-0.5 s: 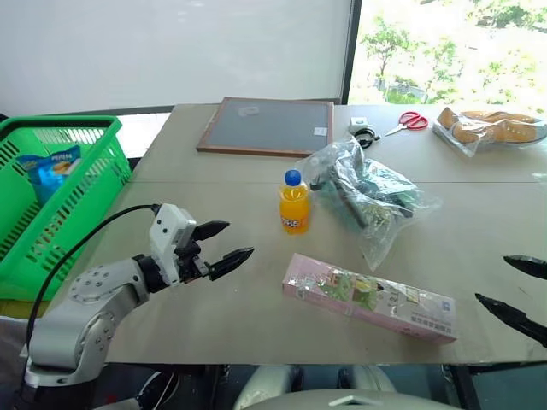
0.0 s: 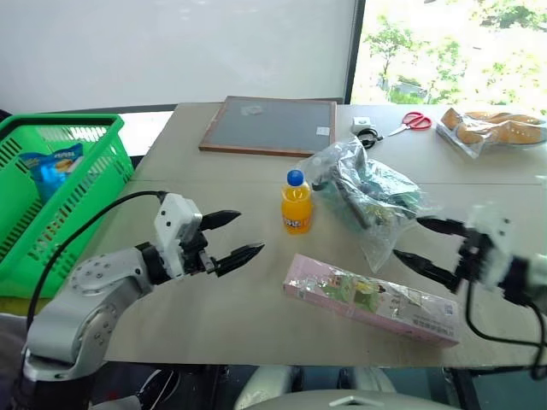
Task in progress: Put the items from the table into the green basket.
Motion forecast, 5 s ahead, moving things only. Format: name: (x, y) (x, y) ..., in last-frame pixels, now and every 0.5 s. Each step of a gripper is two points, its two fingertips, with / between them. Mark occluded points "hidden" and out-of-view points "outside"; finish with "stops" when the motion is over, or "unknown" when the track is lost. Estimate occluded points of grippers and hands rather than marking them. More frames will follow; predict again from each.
clear plastic bag with teal item: (368, 196) (358, 155) (348, 115) (300, 78) (362, 129) (481, 212) (485, 222) (472, 210) (471, 206) (477, 209) (486, 219)
long pink box: (371, 300) (375, 302) (379, 303) (379, 304) (384, 306) (383, 306) (374, 300) (364, 296) (364, 293) (354, 263) (328, 193)
orange soda bottle with blue cap: (297, 203) (302, 203) (307, 203) (307, 202) (313, 202) (312, 202) (300, 202) (283, 202) (280, 202) (285, 202) (293, 202)
left gripper: (241, 213)/(265, 244) (247, 209)/(272, 243) (253, 206)/(280, 241) (245, 188)/(276, 217) (236, 171)/(269, 193) (258, 188)/(287, 221) (279, 207)/(298, 244) (313, 244)/(313, 285) (322, 268)/(316, 300) (304, 249)/(307, 267) (268, 191)/(286, 211)
right gripper: (415, 220)/(392, 250) (385, 175)/(371, 198) (356, 131)/(350, 146) (311, 91)/(307, 101) (367, 129)/(363, 140) (467, 200)/(463, 211) (468, 228)/(464, 250) (452, 253)/(453, 302) (434, 264)/(434, 324) (437, 222)/(427, 271) (464, 127)/(442, 158)

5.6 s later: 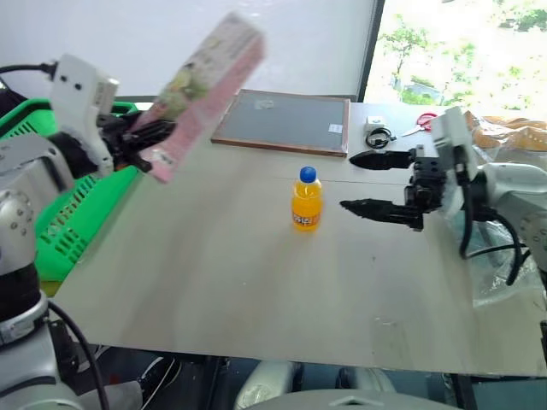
clear plastic bag with teal item: (500, 229) (507, 239) (510, 242) (497, 234) (481, 224) (473, 221) (478, 224) (486, 227) (497, 233) stops
long pink box: (198, 97) (7, 81) (35, 162) (23, 205) (6, 225) (5, 231) (6, 226) (9, 220) (16, 213) (14, 217) (15, 222)
orange soda bottle with blue cap: (307, 201) (321, 202) (325, 202) (310, 203) (292, 204) (288, 206) (200, 166) (92, 115) (2, 89) hidden hidden
left gripper: (157, 113)/(177, 125) outside (14, 133)/(31, 142) (107, 135)/(133, 147) (242, 184)/(267, 207) (273, 202)/(295, 221) (194, 159)/(216, 170) (87, 104)/(107, 110) (0, 67)/(8, 70) (48, 92)/(78, 95) (155, 139)/(199, 143)
right gripper: (349, 160)/(339, 202) (300, 129)/(287, 173) (301, 127)/(285, 169) (332, 146)/(315, 184) (371, 168)/(349, 202) (389, 181)/(364, 215) (364, 173)/(340, 209) (329, 162)/(307, 200) (297, 155)/(278, 197) (298, 158)/(281, 202) (307, 159)/(289, 201)

